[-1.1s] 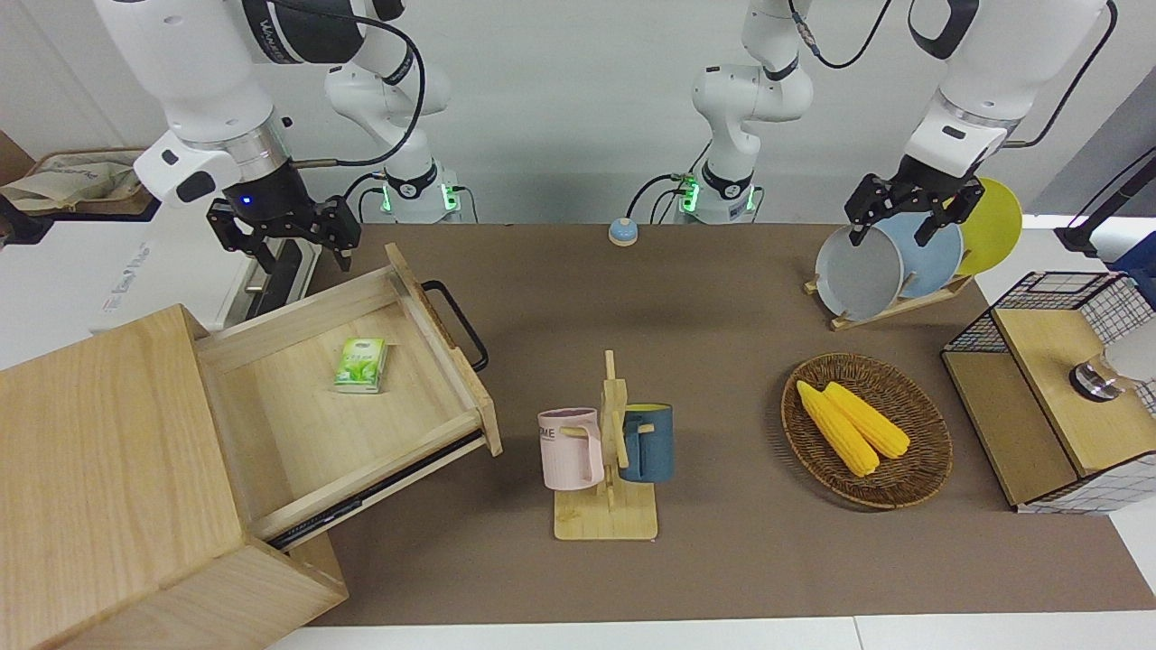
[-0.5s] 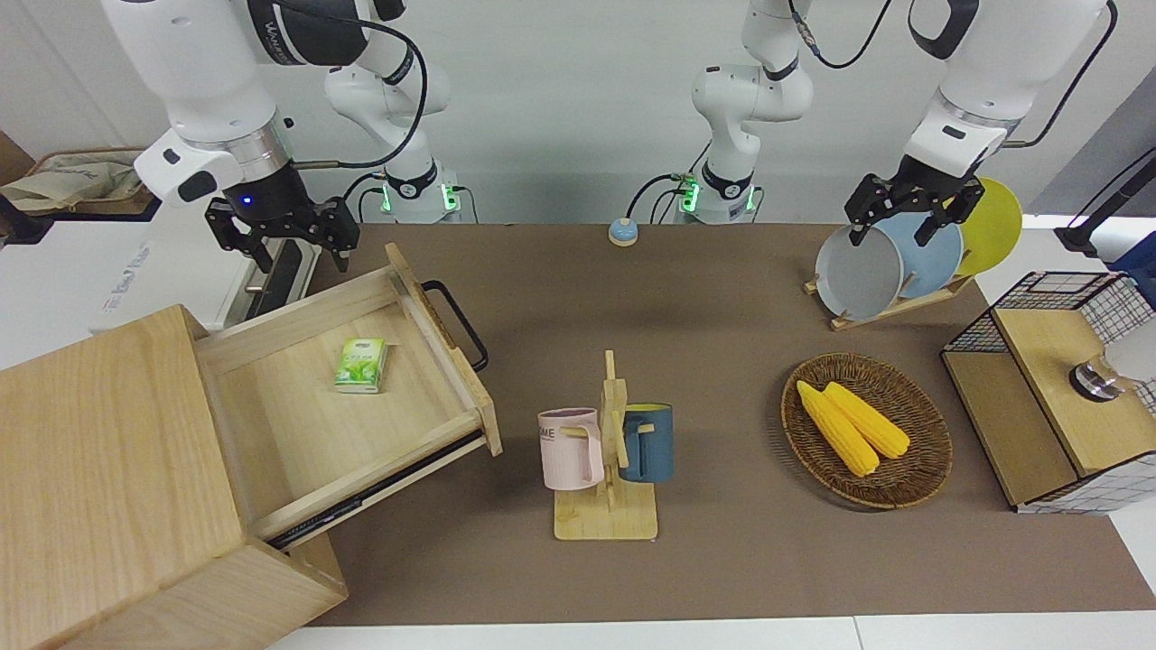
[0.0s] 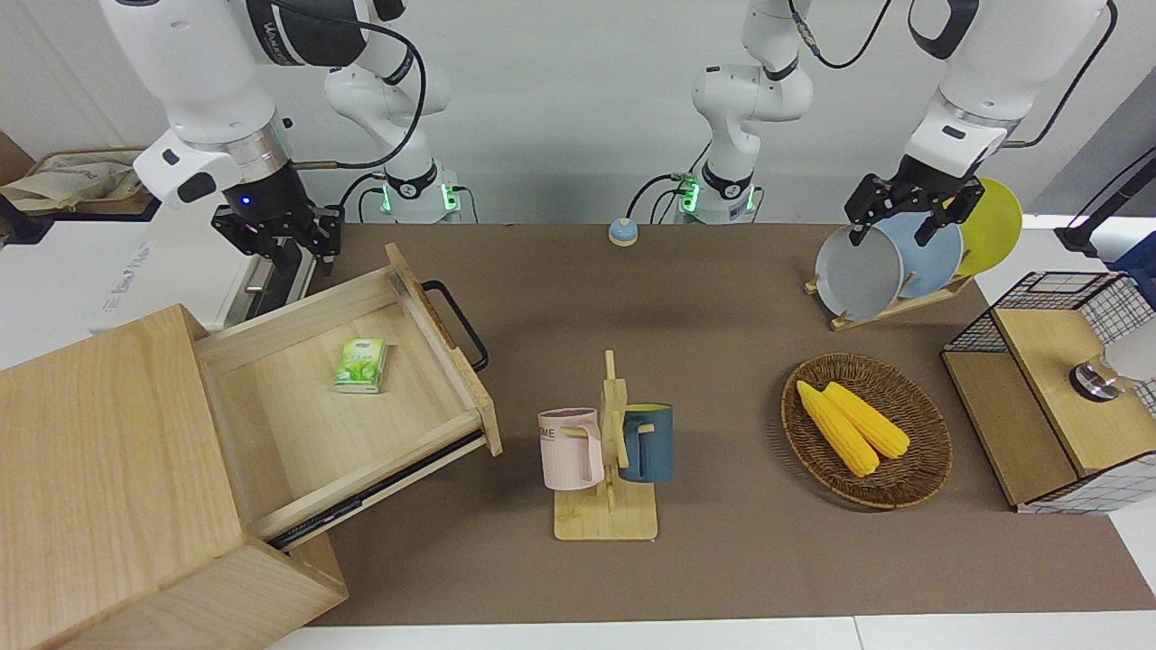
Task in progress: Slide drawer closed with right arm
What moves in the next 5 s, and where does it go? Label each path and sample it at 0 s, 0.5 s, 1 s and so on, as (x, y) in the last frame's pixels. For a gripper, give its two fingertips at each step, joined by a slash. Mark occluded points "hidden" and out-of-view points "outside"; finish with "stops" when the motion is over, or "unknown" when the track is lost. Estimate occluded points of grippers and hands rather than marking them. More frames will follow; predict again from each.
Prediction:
wooden drawer with black handle: (343, 397) (343, 397) (343, 397) (343, 397) (343, 397) (343, 397) (343, 397) (343, 397) (326, 405) (305, 415) (283, 425)
small green box: (361, 365) (361, 365) (361, 365) (361, 365) (361, 365) (361, 365) (361, 365) (361, 365) (344, 372) (322, 382) (299, 392)
left gripper: (287, 276)/(323, 274) (335, 262)/(353, 261) (398, 248)/(406, 248) (463, 251)/(470, 251) (502, 277)/(509, 277) (509, 314)/(516, 314) (508, 333)/(515, 333) (500, 349)/(507, 349) (479, 364)/(486, 363) (454, 378)/(462, 376) (432, 388)/(439, 386)

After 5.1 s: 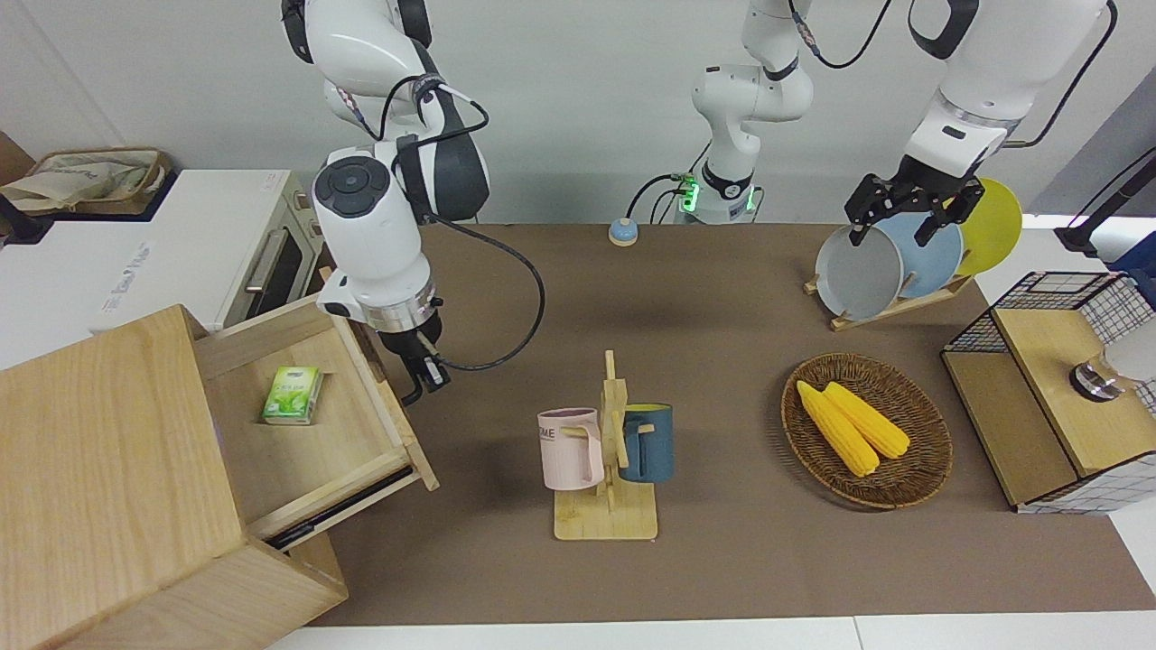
wooden drawer with black handle: (276, 428) (236, 447) (199, 464) (167, 479) (143, 490) (136, 494) stops
small green box: (293, 395) (252, 415) (213, 432) hidden hidden hidden hidden hidden hidden hidden hidden
left gripper: (426, 390)/(433, 388) (390, 405)/(397, 403) (352, 417)/(359, 415) (324, 423)/(331, 421) (303, 427)/(310, 425) (298, 428)/(305, 426) (298, 428)/(305, 426) (301, 428)/(308, 426) (330, 412)/(338, 411) (374, 352)/(381, 351) (343, 292)/(350, 292)

